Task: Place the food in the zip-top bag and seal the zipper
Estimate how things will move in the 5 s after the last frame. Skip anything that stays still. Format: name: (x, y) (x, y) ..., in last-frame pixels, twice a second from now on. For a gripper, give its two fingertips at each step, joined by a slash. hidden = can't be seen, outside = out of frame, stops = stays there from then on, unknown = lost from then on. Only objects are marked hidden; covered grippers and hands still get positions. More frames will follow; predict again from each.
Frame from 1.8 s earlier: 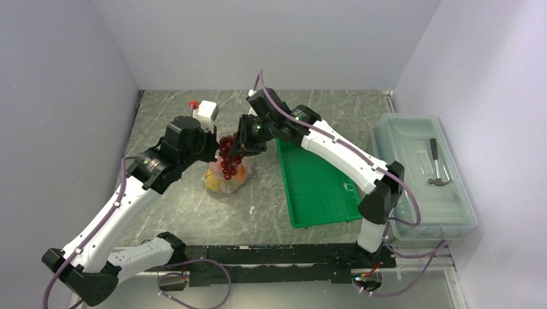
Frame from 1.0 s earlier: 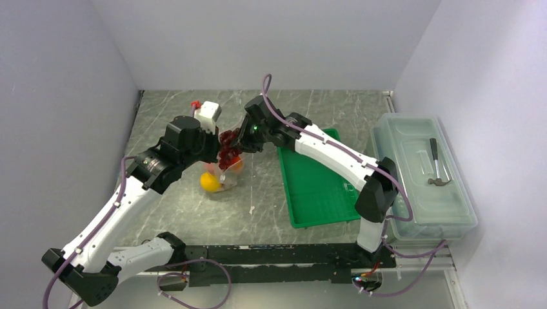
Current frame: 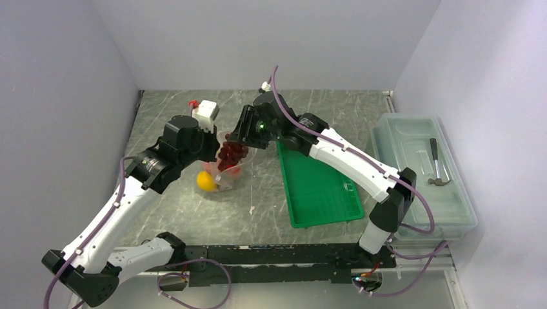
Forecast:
dark red grape bunch: (232, 154) (231, 165) (231, 165) (233, 163) (234, 161) (234, 159) (239, 158) (235, 160) (232, 162) (229, 163) (226, 164)
yellow lemon: (206, 180) (197, 176) (197, 176) (198, 176) (199, 177) (198, 180) (212, 186) (208, 188) (206, 191) (206, 193) (206, 196)
red-orange mango: (231, 172) (222, 182) (222, 182) (222, 181) (223, 179) (222, 179) (234, 179) (231, 183) stops
small green fruit: hidden (220, 154) (220, 154) (220, 152) (220, 151) (215, 150) (223, 155) hidden hidden hidden (210, 164)
robot's left gripper: (219, 145)/(219, 145) (219, 145)/(219, 145) (220, 145)/(220, 145) (222, 145)/(222, 145) (221, 134)/(221, 134) (217, 129)/(217, 129) (217, 129)/(217, 129) (213, 134)/(213, 134) (211, 136)/(211, 136) (212, 137)/(212, 137) (214, 140)/(214, 140)
robot's right gripper: (230, 139)/(242, 142) (231, 140)/(245, 142) (254, 144)/(268, 142) (256, 176)/(270, 171) (253, 180)/(266, 172) (247, 182)/(262, 172) (227, 176)/(247, 167) (213, 164)/(235, 157) (213, 166)/(234, 161) (215, 164)/(229, 161) (221, 163)/(223, 162)

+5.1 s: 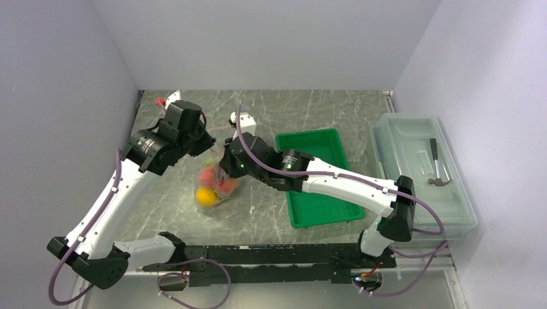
clear zip-top bag: (219, 169) (228, 184) (241, 196) (242, 199) (243, 211) (246, 205) (240, 207) (234, 208) stops
dark red grape bunch: (225, 165) (227, 177) (233, 193) (228, 204) (231, 218) (233, 213) (227, 211) (222, 212) stops
yellow lemon: (206, 196) (233, 213) (270, 227) (277, 215) (281, 225) (286, 218) (277, 221) (272, 218) (273, 218) (275, 223) (276, 222)
pink peach: (209, 178) (223, 194) (248, 215) (255, 215) (260, 227) (263, 221) (255, 223) (252, 221) (252, 221) (253, 226) (253, 226)
red-orange mango: (227, 184) (239, 191) (260, 197) (259, 194) (262, 204) (266, 198) (259, 200) (253, 199) (254, 197) (255, 202) (255, 202)
small green fruit: (210, 164) (219, 187) (235, 218) (240, 224) (244, 239) (249, 231) (241, 233) (236, 232) (237, 232) (238, 238) (238, 238)
robot's left gripper: (214, 140)/(214, 140) (192, 136)/(210, 130) (192, 133)/(217, 138) (214, 156)/(228, 179) (237, 168)/(240, 197) (241, 175)/(241, 202) (241, 181)/(242, 191) (240, 186)/(240, 186) (237, 186)/(237, 186) stops
robot's right gripper: (223, 163)/(224, 162) (229, 164)/(230, 163) (239, 169)/(240, 167) (244, 181)/(244, 179) (247, 191)/(247, 189) (246, 184)/(246, 182) (244, 185)/(245, 183) (247, 193)/(248, 179) (260, 203)/(262, 175) (246, 197)/(247, 178) (243, 194)/(243, 184)

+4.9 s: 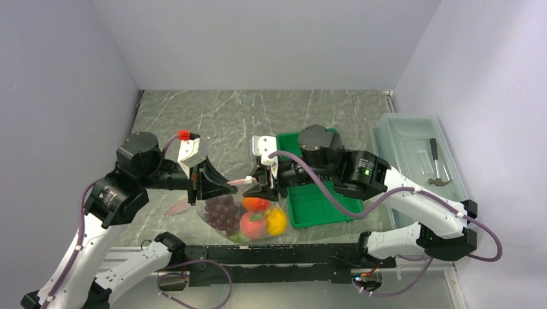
clear zip-top bag: (236, 211) (235, 213) (238, 214) (245, 218) (245, 221) (245, 220) (244, 219) (244, 219) (243, 219) (243, 218) (246, 213)
dark red grape bunch: (222, 213) (221, 217) (225, 216) (233, 221) (233, 224) (232, 222) (231, 219) (230, 219) (230, 219) (230, 219) (235, 215)
yellow lemon: (276, 222) (275, 224) (279, 223) (288, 226) (287, 226) (285, 226) (284, 224) (283, 224) (283, 224) (283, 224) (288, 222)
pink peach: (253, 225) (252, 227) (255, 227) (263, 230) (263, 232) (261, 231) (260, 229) (260, 229) (260, 229) (260, 229) (264, 225)
small green fruit: (238, 237) (238, 239) (242, 239) (251, 241) (252, 243) (249, 242) (247, 240) (246, 239) (246, 240) (246, 240) (251, 237)
robot's left gripper: (237, 189)/(237, 189) (235, 191)/(235, 191) (235, 190)/(235, 190) (234, 181)/(233, 202) (240, 177)/(239, 198) (242, 177)/(241, 194) (244, 179)/(244, 190) (243, 180)/(243, 189) (243, 179)/(243, 187) (243, 185)/(243, 185) (243, 185)/(243, 185)
robot's right gripper: (243, 195)/(243, 184) (243, 192)/(243, 187) (243, 191)/(243, 191) (246, 196)/(246, 196) (242, 201)/(242, 200) (241, 198)/(241, 197) (240, 195)/(240, 195) (240, 195)/(240, 195) (240, 196)/(240, 196) (241, 196)/(241, 196) (247, 190)/(247, 190)

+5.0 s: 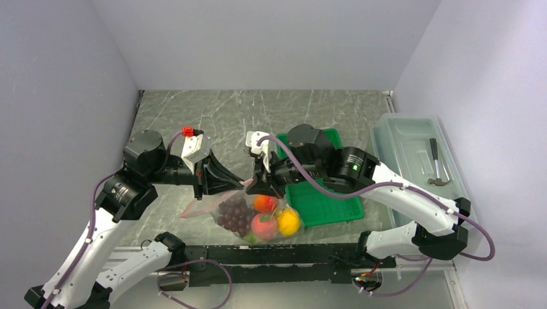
clear zip-top bag: (246, 213) (258, 205) (266, 200) (275, 193) (288, 186) (292, 180) (277, 185) (269, 193) (267, 189) (267, 186) (251, 180)
dark red grape bunch: (235, 215) (244, 209) (252, 204) (263, 198) (274, 192) (278, 185) (263, 189) (251, 199) (248, 192) (246, 190) (234, 184)
yellow lemon: (288, 222) (296, 217) (305, 216) (316, 208) (328, 201) (332, 194) (315, 204) (303, 216) (300, 207) (299, 204) (280, 202)
pink peach: (264, 225) (272, 220) (281, 217) (292, 210) (305, 203) (308, 196) (290, 204) (278, 214) (275, 206) (274, 203) (260, 199)
red-orange mango: (266, 203) (275, 198) (285, 193) (295, 185) (306, 177) (308, 171) (294, 180) (283, 189) (279, 183) (276, 180) (264, 177)
small green fruit: (251, 236) (260, 230) (267, 228) (277, 221) (289, 215) (294, 208) (276, 212) (263, 224) (261, 216) (260, 211) (242, 206)
robot's left gripper: (243, 185)/(243, 185) (241, 185)/(241, 185) (236, 184)/(236, 184) (229, 181)/(229, 181) (227, 178)/(227, 178) (223, 171)/(229, 186) (223, 150)/(235, 178) (235, 152)/(242, 182) (242, 163)/(246, 187) (247, 174)/(247, 174) (245, 166)/(245, 166)
robot's right gripper: (247, 190)/(247, 190) (257, 183)/(257, 183) (269, 176)/(269, 176) (285, 162)/(285, 162) (308, 151)/(308, 151) (302, 148)/(302, 148) (278, 162)/(278, 161) (264, 169)/(264, 169) (261, 167)/(261, 167) (260, 166)/(260, 166) (270, 160)/(281, 144)

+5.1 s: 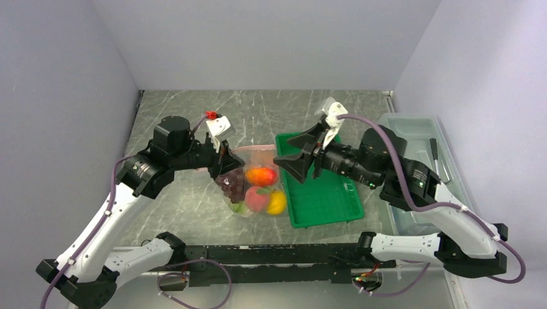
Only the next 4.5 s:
clear zip-top bag: (249, 179) (238, 153) (218, 133) (217, 133) (219, 141) (227, 163) (238, 188) stops
dark red grape bunch: (232, 184) (220, 166) (203, 148) hidden hidden hidden (220, 182) stops
yellow lemon: (276, 202) (263, 164) (236, 136) hidden hidden hidden (238, 151) stops
pink peach: (257, 199) (248, 167) (225, 141) (225, 136) hidden hidden (245, 169) stops
red-orange mango: (262, 177) (241, 147) (218, 127) hidden hidden hidden (244, 184) stops
small green fruit: (238, 206) (236, 182) (217, 159) hidden hidden hidden hidden (232, 160) stops
robot's left gripper: (244, 163)/(244, 163) (227, 143)/(227, 143) (206, 119)/(206, 119) (209, 118)/(209, 118) (237, 145)/(237, 145) (237, 166)/(241, 169) (231, 168)/(252, 181) (224, 165)/(246, 178) (209, 159)/(234, 169) (190, 158)/(216, 162)
robot's right gripper: (274, 158)/(286, 141) (290, 165)/(304, 146) (283, 179)/(298, 162) (286, 187)/(299, 170) (288, 187)/(301, 169) (287, 191)/(300, 174) (283, 190)/(298, 174) (281, 183)/(299, 169) (295, 165)/(316, 158) (314, 166)/(334, 161)

